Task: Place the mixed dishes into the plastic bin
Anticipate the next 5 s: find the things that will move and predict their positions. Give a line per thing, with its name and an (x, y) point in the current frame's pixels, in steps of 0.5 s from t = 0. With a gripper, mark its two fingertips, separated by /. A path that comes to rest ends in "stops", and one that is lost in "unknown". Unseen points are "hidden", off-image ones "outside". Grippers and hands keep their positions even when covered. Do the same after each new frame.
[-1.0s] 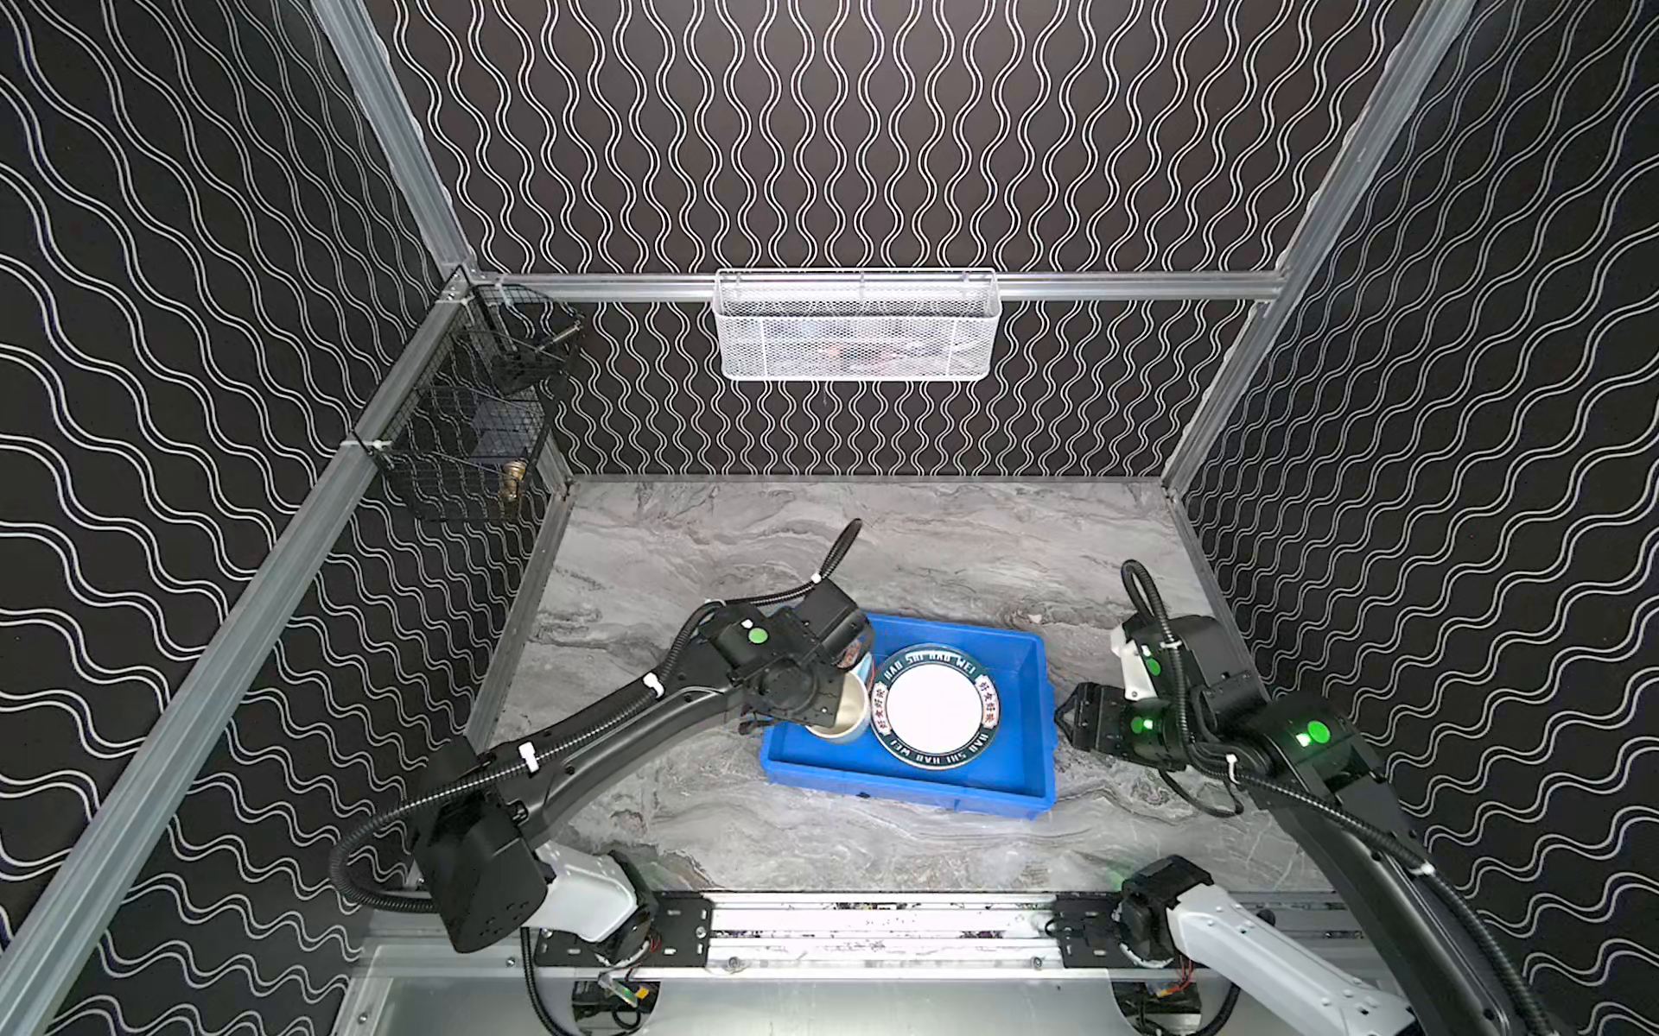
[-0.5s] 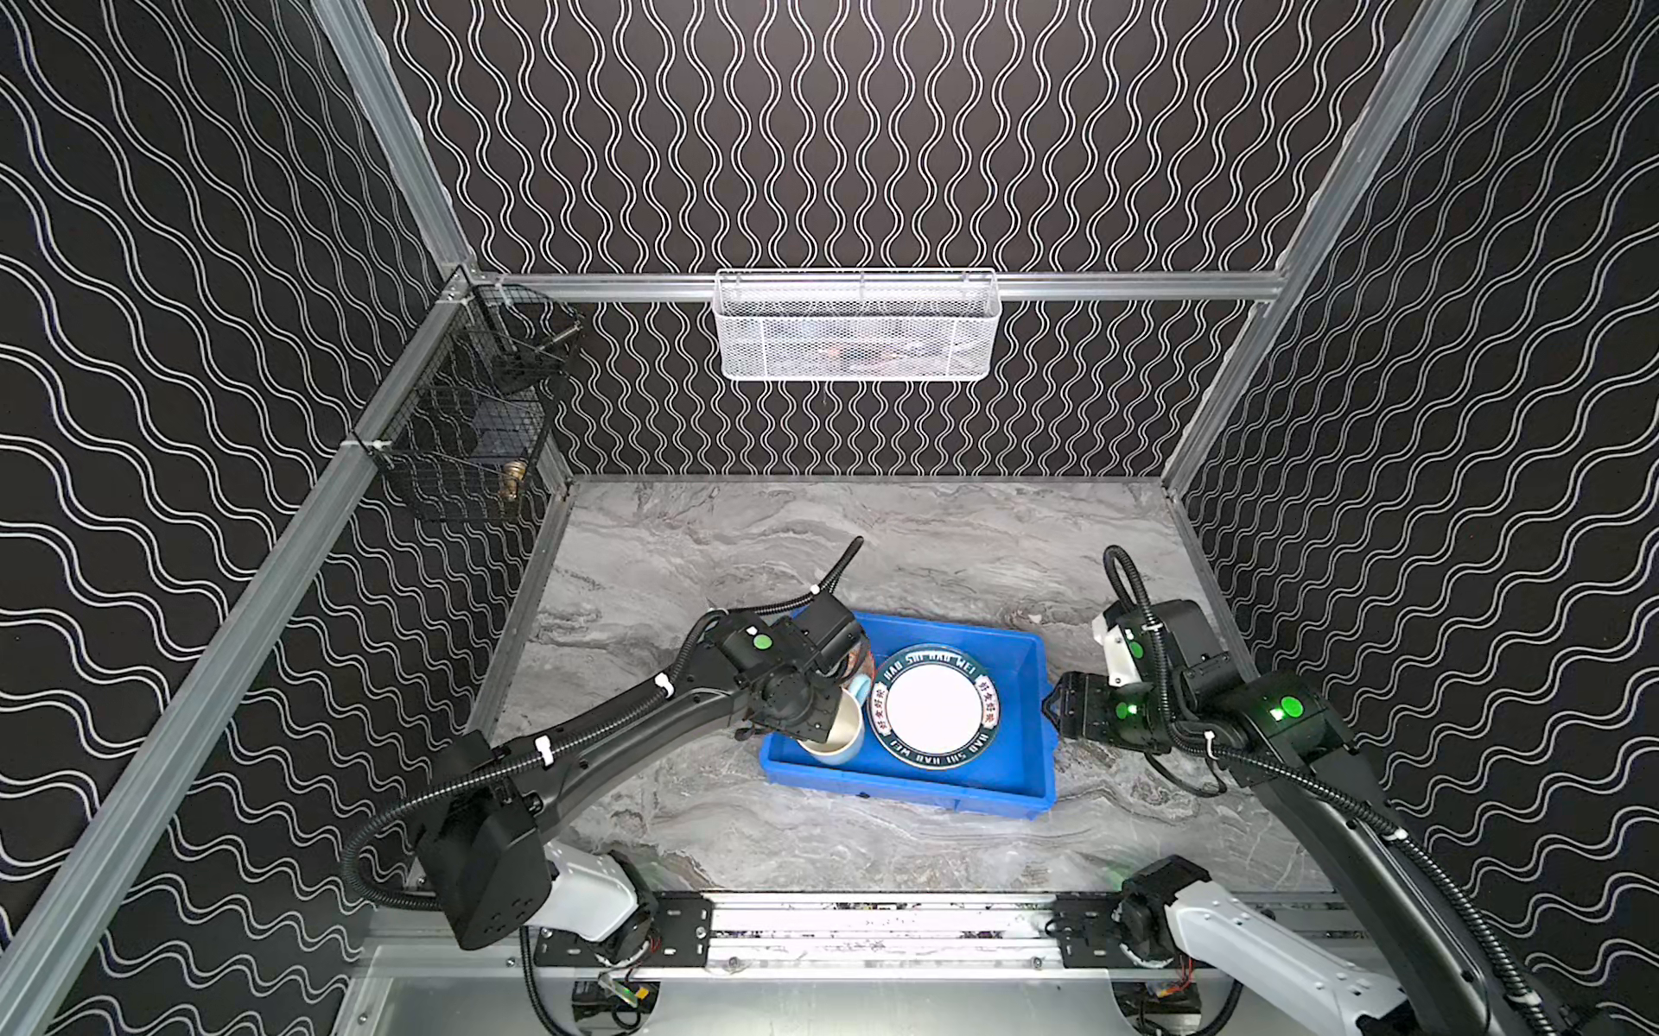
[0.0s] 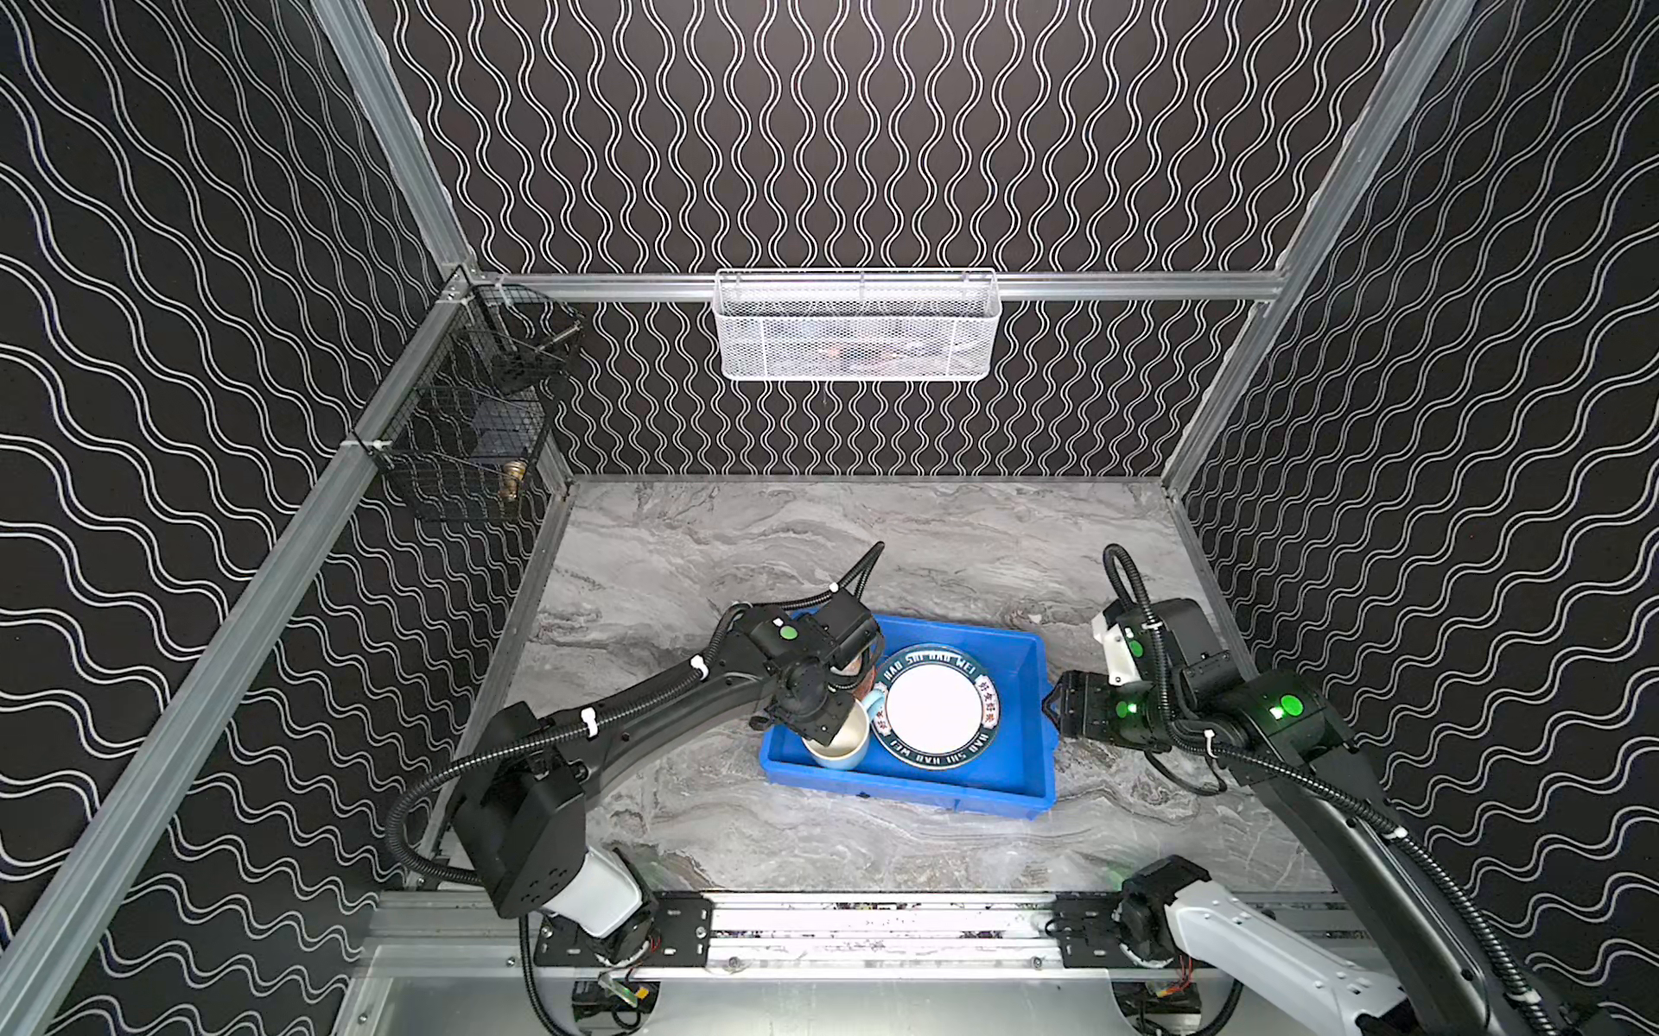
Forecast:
robot's left gripper: (813, 717)/(817, 719) (815, 722)/(819, 725) (810, 725)/(824, 735) (804, 699)/(846, 730) (756, 642)/(810, 660) (706, 661)/(753, 658) (715, 641)/(757, 635) (704, 629)/(748, 620) (651, 583)/(714, 570) (623, 638)/(688, 629) (630, 637)/(693, 627)
robot's right gripper: (1045, 707)/(1094, 713) (1050, 706)/(1099, 712) (1057, 714)/(1107, 721) (1057, 714)/(1109, 721) (1040, 730)/(1089, 736) (1026, 719)/(1068, 727) (1003, 678)/(1039, 684) (989, 632)/(1034, 640) (1010, 591)/(1073, 600) (1073, 619)/(1144, 626) (1091, 627)/(1159, 644)

